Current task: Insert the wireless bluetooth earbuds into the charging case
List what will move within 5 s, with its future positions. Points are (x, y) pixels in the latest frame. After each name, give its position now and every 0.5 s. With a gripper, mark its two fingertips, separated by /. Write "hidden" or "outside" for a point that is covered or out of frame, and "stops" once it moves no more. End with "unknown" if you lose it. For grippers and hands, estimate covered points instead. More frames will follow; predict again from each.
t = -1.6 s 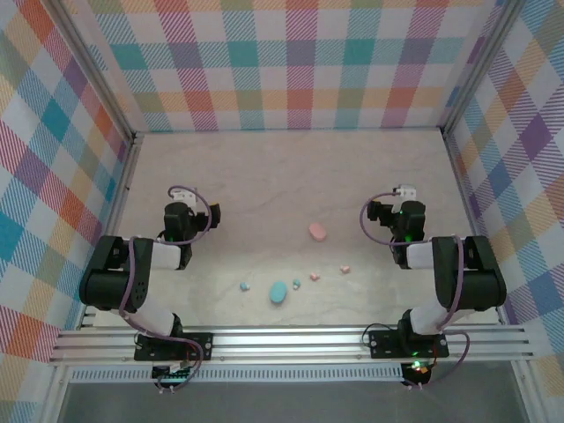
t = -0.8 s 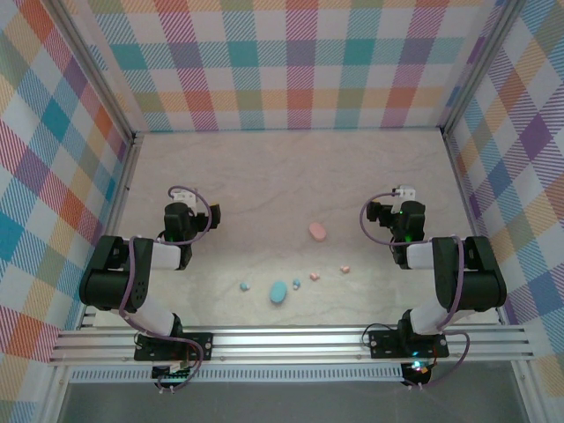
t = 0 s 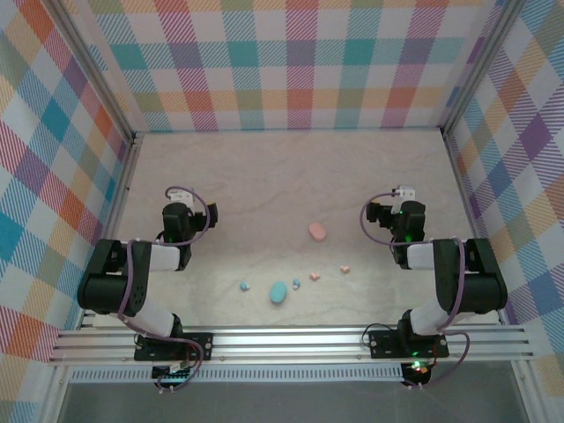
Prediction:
blue charging case: (278, 293) (278, 293) (278, 293) hidden hidden hidden (307, 241) (320, 233) (318, 233) (314, 225) (317, 211)
robot's left gripper: (179, 207)/(208, 204) (179, 209)/(206, 204) (237, 262)/(257, 265) (268, 281)/(290, 292) (267, 288)/(285, 297) (275, 287)/(286, 294) (298, 239)/(307, 249) (314, 229)/(322, 240) (314, 227)/(322, 238) (301, 210)/(325, 235) (273, 210)/(300, 226)
robot's right gripper: (375, 201)/(404, 202) (379, 177)/(409, 183) (327, 226)/(349, 225) (325, 235)/(346, 234) (322, 236)/(343, 236) (326, 227)/(346, 231) (317, 220)/(328, 225) (315, 223)/(321, 229) (315, 226)/(317, 229) (313, 214)/(315, 218) (321, 194)/(323, 199)

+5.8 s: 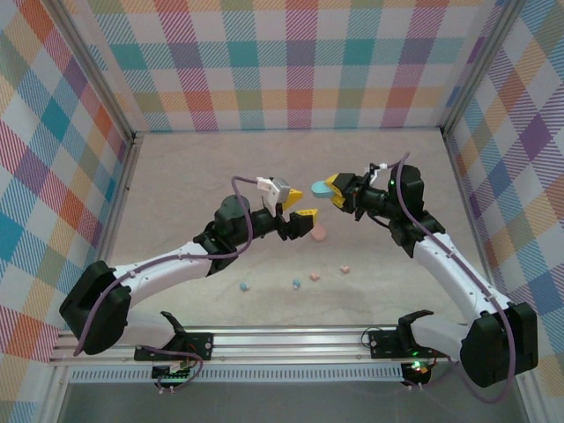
blue charging case: (323, 189) (319, 187) (315, 184) (313, 182) (312, 182) (311, 182) (304, 187) (297, 196) (293, 206) stops
robot's left gripper: (302, 195)/(316, 211) (304, 180)/(314, 193) (308, 184)/(314, 194) (307, 182)/(313, 193) (309, 182)/(315, 193) (310, 183)/(314, 191) (309, 188)/(313, 195) (292, 197)/(296, 206) (289, 207)/(292, 215) stops
robot's right gripper: (326, 183)/(327, 189) (320, 176)/(320, 183) (317, 176)/(317, 183) (315, 175)/(315, 182) (312, 176)/(312, 183) (313, 175)/(313, 182) (314, 170)/(315, 188) (330, 189)/(343, 180) (308, 219)/(321, 197) (301, 217)/(313, 196) (300, 209)/(313, 189)

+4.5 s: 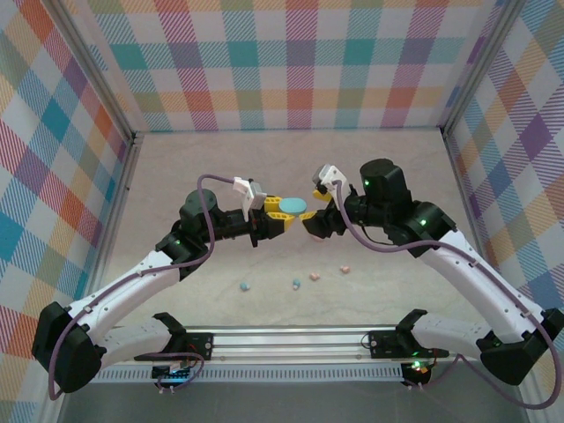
blue charging case: (293, 207) (292, 207) (291, 207) (290, 208) (290, 206) (288, 206) (286, 208) (286, 209) (280, 217) (259, 232) (243, 239)
robot's left gripper: (288, 207)/(292, 216) (288, 208)/(292, 217) (288, 210)/(292, 218) (288, 211)/(292, 219) (286, 209)/(290, 217) (285, 209)/(289, 217) (283, 210)/(287, 218) (286, 217)/(289, 225) (280, 224)/(285, 231) (254, 239)/(259, 244) (240, 248)/(246, 253)
robot's right gripper: (301, 217)/(313, 196) (300, 209)/(313, 189) (299, 217)/(311, 195) (296, 219)/(307, 198) (297, 213)/(309, 193) (296, 212)/(309, 192) (296, 206)/(309, 187) (299, 188)/(316, 171) (303, 194)/(321, 180) (307, 208)/(326, 201) (302, 261)/(312, 260)

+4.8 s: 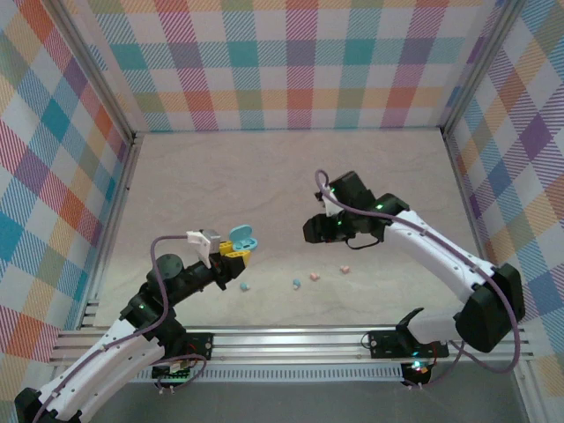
blue charging case: (243, 239) (244, 240) (244, 241) (244, 241) (243, 241) (243, 241) (243, 241) (251, 235) (259, 229) (268, 223) (275, 220)
robot's left gripper: (242, 247)/(248, 252) (242, 249)/(249, 253) (243, 248)/(249, 253) (242, 249)/(249, 254) (242, 248)/(248, 253) (242, 248)/(248, 253) (241, 250)/(248, 255) (242, 249)/(249, 255) (253, 239)/(259, 246) (267, 230)/(272, 236) (273, 228)/(277, 235)
robot's right gripper: (305, 236)/(318, 235) (299, 275)/(306, 274) (297, 280)/(303, 279) (292, 282)/(299, 280) (292, 282)/(300, 279) (290, 285)/(298, 282) (293, 285)/(299, 282) (295, 269)/(301, 266) (296, 235)/(303, 232) (292, 222)/(298, 219) (284, 219)/(289, 215)

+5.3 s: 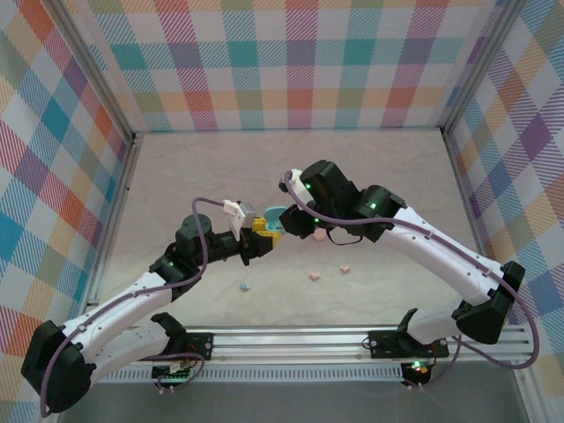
blue charging case: (277, 220) (279, 218) (279, 218) (279, 219) (279, 219) (279, 216) (279, 213) (269, 212) (246, 219) (230, 232) (224, 238)
blue earbud: hidden hidden hidden hidden hidden hidden hidden (276, 216) (254, 222) (238, 234) (232, 240)
robot's left gripper: (274, 227)/(279, 234) (277, 224)/(282, 231) (277, 225)/(282, 232) (277, 227)/(282, 234) (278, 227)/(282, 234) (276, 223)/(281, 230) (276, 220)/(281, 227) (266, 219)/(271, 227) (244, 226)/(251, 234) (228, 239)/(235, 246) (223, 247)/(230, 254)
robot's right gripper: (283, 220)/(288, 215) (284, 220)/(289, 215) (283, 221)/(288, 216) (280, 225)/(286, 219) (280, 225)/(286, 219) (282, 221)/(288, 217) (282, 219)/(293, 212) (302, 199)/(313, 195) (286, 219)/(296, 218) (269, 231)/(278, 232) (244, 249)/(253, 248)

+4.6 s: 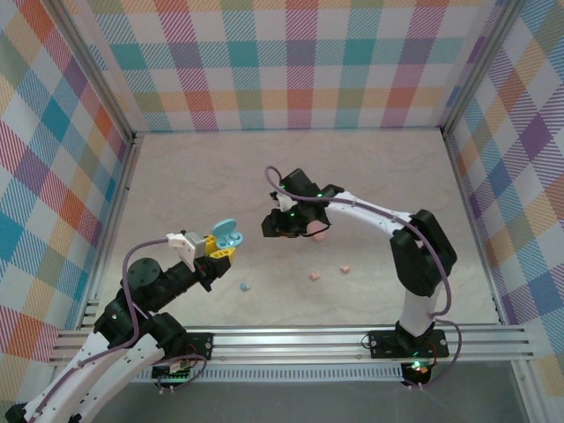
blue charging case: (227, 234) (223, 239) (220, 243) (218, 244) (218, 244) (219, 245) (221, 245) (224, 244) (228, 243) (233, 241) (243, 241)
blue earbud: (235, 236) (231, 241) (228, 245) (226, 246) (226, 246) (227, 246) hidden hidden hidden hidden hidden
blue earbud: (244, 286) (244, 286) (244, 286) (244, 286) (244, 286) hidden hidden hidden hidden (287, 256) hidden
robot's left gripper: (226, 241)/(233, 247) (223, 248)/(230, 254) (218, 249)/(225, 256) (216, 250)/(224, 256) (216, 250)/(224, 256) (216, 250)/(224, 257) (217, 250)/(224, 257) (219, 247)/(226, 254) (223, 245)/(231, 252) (229, 243)/(236, 250) (241, 242)/(247, 249)
robot's right gripper: (264, 235)/(272, 235) (244, 251)/(252, 250) (236, 255)/(244, 254) (238, 277)/(244, 274) (239, 286)/(247, 281) (243, 288)/(250, 282) (249, 282)/(256, 276) (273, 259)/(279, 256) (283, 254)/(291, 251) (281, 242)/(292, 236) (261, 249)/(270, 233)

